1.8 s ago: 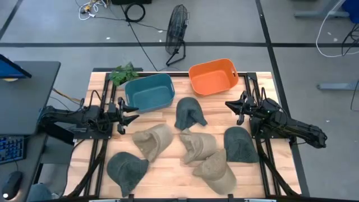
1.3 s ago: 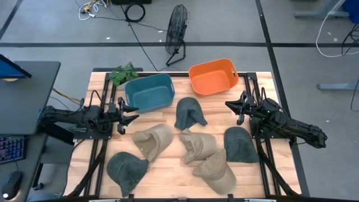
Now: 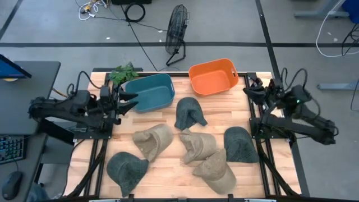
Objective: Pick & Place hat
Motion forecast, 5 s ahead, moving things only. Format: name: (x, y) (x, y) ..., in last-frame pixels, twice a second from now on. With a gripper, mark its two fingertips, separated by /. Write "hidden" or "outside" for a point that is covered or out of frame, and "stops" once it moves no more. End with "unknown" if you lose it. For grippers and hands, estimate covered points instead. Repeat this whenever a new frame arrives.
dark green cap: (241, 146) (241, 146) (241, 146) (241, 146) (240, 147) (240, 149) (235, 132) (224, 100) (214, 68) (207, 80) (208, 84)
robot's left gripper: (140, 95)/(140, 102) (147, 95)/(147, 102) stops
robot's right gripper: (242, 90)/(242, 89) (231, 103)/(229, 97) (236, 135)/(233, 128) (240, 144)/(238, 138) (239, 145)/(237, 139) (240, 143)/(240, 143) (233, 138)/(233, 138) (221, 93)/(221, 93) (219, 67)/(219, 67) (211, 79)/(212, 79) (208, 81)/(212, 79)

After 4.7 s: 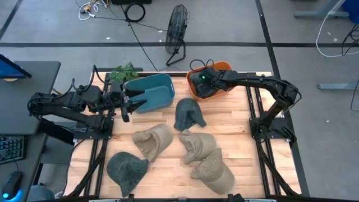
dark green cap: (188, 114) (188, 114) (188, 114) (188, 114) (189, 115) (189, 117) (189, 118) (207, 91) (215, 78) (212, 84) (211, 84)
robot's right gripper: (209, 82)/(210, 82) (206, 78)/(211, 75) (184, 108)/(185, 101) (186, 116)/(185, 109) (186, 114)/(186, 109) (188, 115)/(188, 115) (192, 109)/(192, 109) (217, 72)/(217, 72) (219, 70)/(219, 70) (214, 77)/(215, 76) (211, 79)/(216, 76)

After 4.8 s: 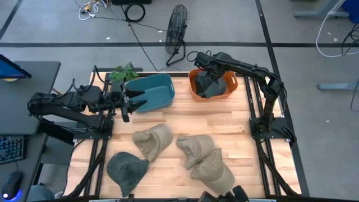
dark green cap: (127, 172) (127, 172) (127, 172) (127, 172) (127, 172) (127, 172) (127, 172) (139, 167) (153, 161) (160, 151) (163, 141)
robot's left gripper: (146, 92)/(148, 101) (149, 96)/(150, 103) (155, 113)/(155, 122) (144, 140)/(144, 148) (131, 152)/(133, 160) (123, 162)/(127, 168) (120, 165)/(126, 171) (125, 172)/(125, 172) (146, 162)/(146, 162) (155, 144)/(155, 144) (159, 134)/(159, 134)
robot's right gripper: (213, 78)/(216, 76) (210, 79)/(213, 76) (205, 103)/(207, 97) (196, 128)/(197, 119) (188, 135)/(190, 127) (187, 135)/(188, 127) (186, 135)/(187, 127) (185, 135)/(186, 127) (176, 136)/(178, 129) (173, 135)/(175, 130) (170, 135)/(171, 130)

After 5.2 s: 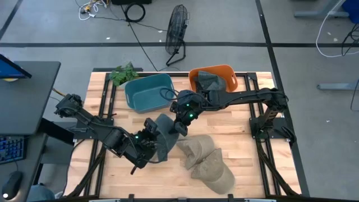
dark green cap: (164, 137) (163, 133) (176, 116) (198, 90) (217, 72) (218, 79) (220, 80) (222, 81) stops
robot's left gripper: (159, 133)/(159, 133) (160, 129)/(160, 130) (160, 127)/(160, 133) (157, 125)/(160, 132) stops
robot's right gripper: (169, 133)/(171, 129) (170, 131)/(170, 130) (171, 123)/(171, 123) (200, 87)/(200, 87) (219, 73)/(220, 73) (219, 82)/(219, 82) (224, 88)/(228, 86) (230, 85)/(235, 81) (227, 77)/(230, 75) (226, 82)/(227, 81) (224, 77)/(231, 75)

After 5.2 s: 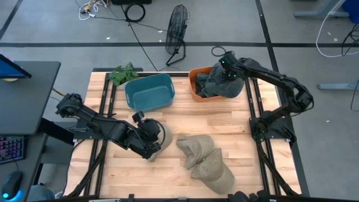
dark green cap: (223, 82) (220, 83) (216, 81) (214, 82) stops
robot's left gripper: (157, 125)/(160, 131) (157, 125)/(160, 131) (157, 125)/(160, 131) (157, 125)/(160, 131) (157, 125)/(160, 131) (157, 125)/(160, 131) (150, 127)/(155, 132) (150, 137)/(156, 139) (153, 141)/(159, 141) (155, 138)/(160, 137) (159, 138)/(159, 138)
robot's right gripper: (222, 79)/(229, 76) (223, 78)/(224, 77) (216, 73)/(216, 73) (217, 76)/(219, 75) (220, 80)/(223, 78) (218, 83)/(218, 83) (215, 82)/(216, 82) (217, 86)/(218, 85) (217, 100)/(221, 95) stops

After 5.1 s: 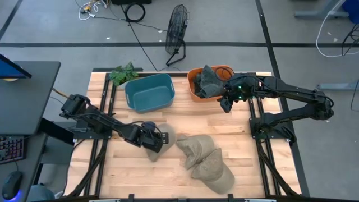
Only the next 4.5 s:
tan cap: (158, 142) (156, 121) (149, 99) (148, 91) (148, 94) (148, 95) stops
robot's left gripper: (161, 139)/(161, 139) (156, 120)/(156, 120) (154, 93)/(154, 93) (154, 88)/(154, 88) (153, 91)/(153, 91) (151, 94)/(152, 94) (151, 96)/(153, 97) (141, 97)/(146, 99) (149, 98)/(153, 100) (156, 110)/(160, 113)
robot's right gripper: (217, 100)/(221, 95) (217, 100)/(221, 95) (217, 100)/(221, 95) (217, 100)/(221, 95) (217, 100)/(221, 95) (217, 100)/(221, 95) (216, 101)/(220, 96) (216, 103)/(219, 98) (212, 114)/(215, 108) (208, 143)/(210, 137)

